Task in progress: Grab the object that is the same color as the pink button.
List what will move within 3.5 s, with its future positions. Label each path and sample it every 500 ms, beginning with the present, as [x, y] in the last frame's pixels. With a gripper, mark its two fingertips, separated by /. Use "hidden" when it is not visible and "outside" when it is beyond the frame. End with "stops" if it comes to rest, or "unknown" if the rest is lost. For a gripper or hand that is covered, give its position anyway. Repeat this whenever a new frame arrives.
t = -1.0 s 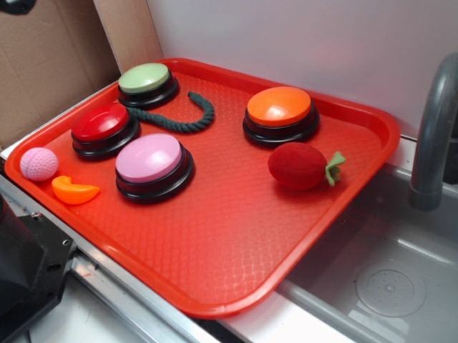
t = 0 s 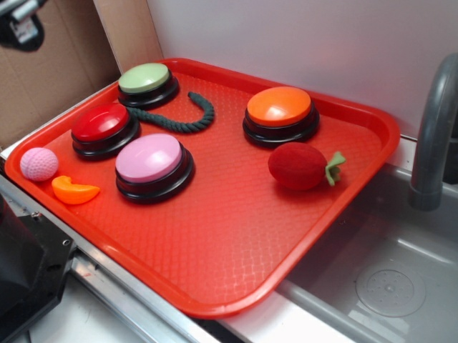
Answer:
pink golf ball: [39, 164] [39, 164] [39, 164] [39, 164] [39, 164] [44, 165] [48, 152] [61, 122]
robot's right gripper: outside/[35, 45] outside/[34, 88] outside/[40, 120] [7, 144]/[52, 146] [18, 160]/[60, 162] [37, 166]/[68, 167] [38, 156]/[66, 157] [57, 119]/[84, 122]

